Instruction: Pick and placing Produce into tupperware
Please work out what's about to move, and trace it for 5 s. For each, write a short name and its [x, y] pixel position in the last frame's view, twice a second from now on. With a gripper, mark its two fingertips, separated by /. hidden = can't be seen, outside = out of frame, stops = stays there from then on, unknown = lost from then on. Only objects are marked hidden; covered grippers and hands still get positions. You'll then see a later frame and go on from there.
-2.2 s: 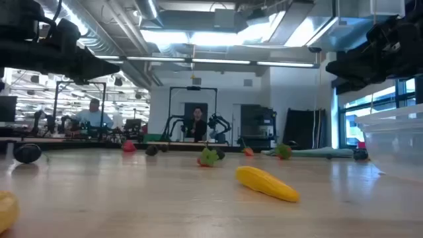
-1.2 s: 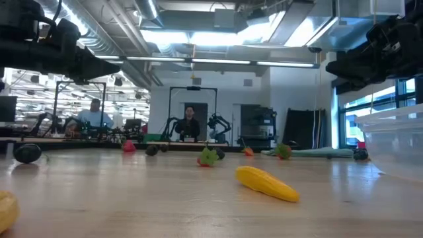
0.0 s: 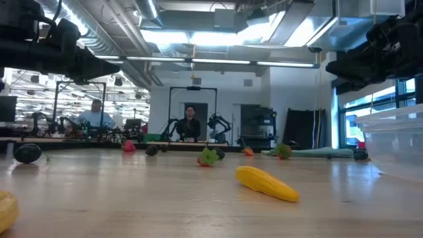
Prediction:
robot's right gripper: [328, 66]/[326, 69] [328, 64]/[326, 67] [328, 59]/[326, 64] [332, 34]/[325, 52] [334, 53]/[338, 62] [343, 94]/[351, 98] [350, 111]/[358, 113] [340, 111]/[360, 114] [355, 142]/[376, 140] [362, 152]/[382, 146] [372, 163]/[391, 157]

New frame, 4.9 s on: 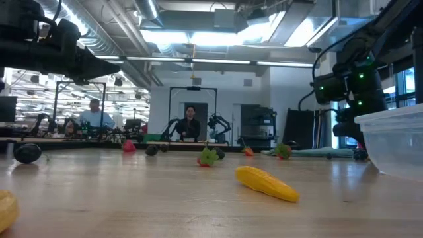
small yellow vegetable: hidden hidden [368, 157] [365, 155] [363, 154] [360, 148] [383, 129] [406, 109] [422, 103] hidden hidden
dark oval fruit: [360, 155] [360, 155] [360, 155] [356, 154] [353, 154] [346, 154] stops
small dark berry: hidden hidden [300, 156] [310, 156] [319, 157] [327, 157] stops
robot's right gripper: [378, 166]/[399, 160] [360, 162]/[380, 159] [362, 163]/[383, 161] [367, 163]/[380, 163] [373, 163]/[375, 163] [358, 147]/[359, 147] [338, 72]/[338, 73] outside outside outside outside

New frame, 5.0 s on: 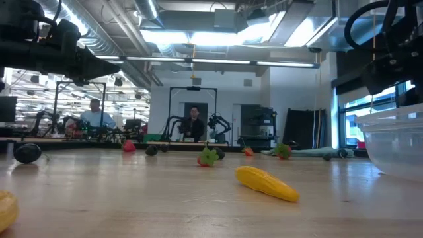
robot's right gripper: outside outside/[416, 72] [335, 18]/[336, 27] [315, 59]/[330, 58] [315, 79]/[334, 75] [327, 125]/[348, 124] [334, 139]/[355, 137] [334, 150]/[356, 150] [331, 157]/[353, 158] [334, 158]/[352, 159] [340, 159]/[349, 159]

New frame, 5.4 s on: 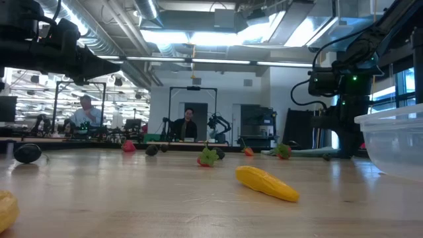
dark oval fruit: [344, 153] [334, 150] hidden hidden hidden hidden hidden hidden [420, 163] stops
robot's right gripper: [346, 160]/[347, 160] [335, 154]/[335, 154] [312, 97]/[312, 97] [365, 67]/[365, 67] outside outside outside [376, 60]/[394, 71] [334, 78]/[354, 81] [322, 119]/[341, 125] [315, 130]/[333, 135]

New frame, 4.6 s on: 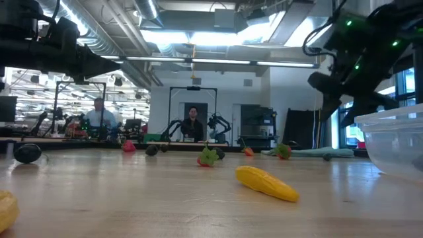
robot's right gripper: [320, 123]/[339, 129] [316, 134]/[334, 139] [318, 146]/[333, 149] [316, 146]/[329, 149] [327, 155]/[341, 157] [324, 152]/[338, 155] [322, 158]/[337, 160] [328, 161]/[337, 162] [330, 161]/[336, 162] [326, 161]/[329, 162] [321, 160]/[324, 161]

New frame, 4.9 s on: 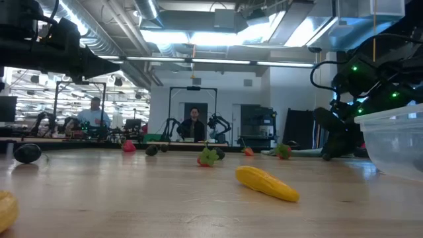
small dark berry: [327, 156] [326, 156] [323, 156] [321, 156] [319, 156] [284, 108] hidden hidden hidden hidden hidden
robot's right gripper: [322, 159]/[324, 161] [319, 159]/[325, 161] [318, 159]/[326, 162] [324, 163]/[328, 164] [319, 159]/[322, 161] [273, 108]/[274, 111] [348, 55]/[348, 60] outside outside outside [409, 77]/[408, 93]

